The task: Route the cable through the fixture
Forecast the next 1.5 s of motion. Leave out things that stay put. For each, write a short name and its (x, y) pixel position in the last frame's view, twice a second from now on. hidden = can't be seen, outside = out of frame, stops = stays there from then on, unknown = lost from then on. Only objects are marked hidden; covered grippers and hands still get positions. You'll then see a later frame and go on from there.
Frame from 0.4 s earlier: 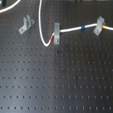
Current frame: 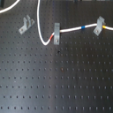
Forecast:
white cable with colored bands: (52, 36) (51, 33) (50, 35) (50, 36)

